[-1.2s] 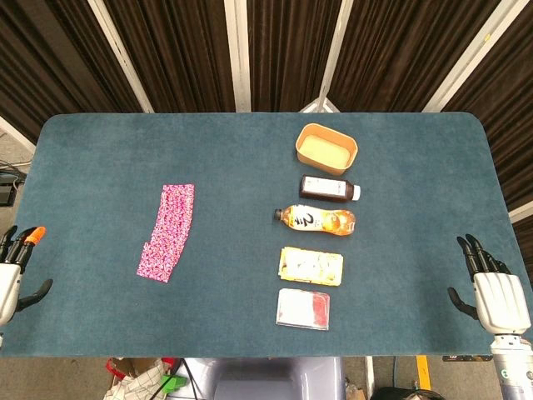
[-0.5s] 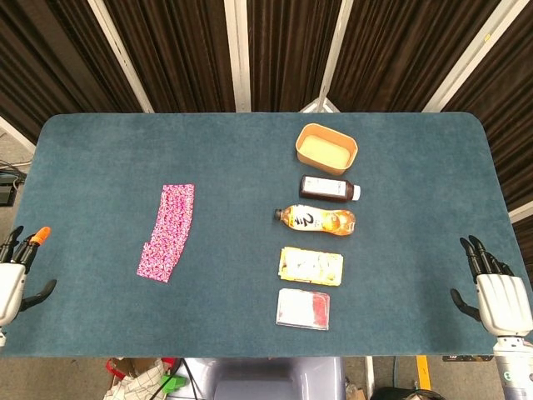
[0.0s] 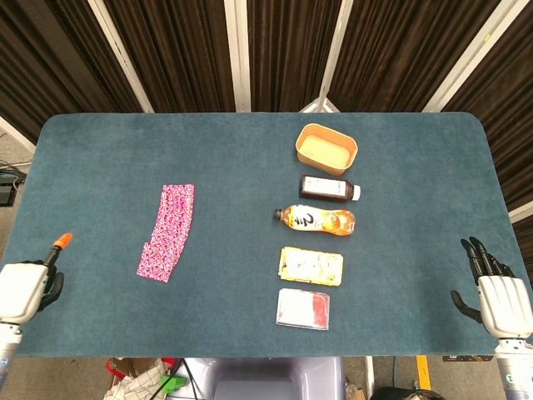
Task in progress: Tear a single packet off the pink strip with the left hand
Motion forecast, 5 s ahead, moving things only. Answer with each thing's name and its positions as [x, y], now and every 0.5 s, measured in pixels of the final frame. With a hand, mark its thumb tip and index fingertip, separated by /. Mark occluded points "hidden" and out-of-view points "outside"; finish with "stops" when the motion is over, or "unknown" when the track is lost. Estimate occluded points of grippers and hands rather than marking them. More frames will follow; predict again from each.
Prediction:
pink patterned packet: [154, 269] [154, 269] [164, 268] [164, 268] [164, 270] [163, 277] [156, 287] [150, 301] [149, 307] stops
left robot hand: [61, 273]/[70, 235] [105, 287]/[122, 263] [132, 291]/[148, 268] [137, 288]/[154, 267] [142, 289]/[159, 268] [141, 296]/[159, 274] [134, 308]/[152, 285] [129, 319]/[147, 296] [130, 306]/[149, 283] [136, 280]/[152, 257] [142, 277]/[159, 254]

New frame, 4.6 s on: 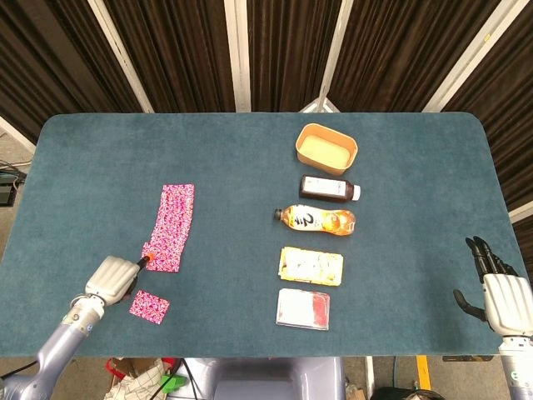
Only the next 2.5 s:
pink patterned packet: [163, 260] [167, 261] [159, 265] [139, 265] [123, 265] [123, 265]
left robot hand: [137, 277]/[153, 255] [143, 277]/[160, 254] [134, 285]/[152, 260] [110, 285]/[126, 260] [88, 283]/[103, 259] [78, 279]/[92, 253]

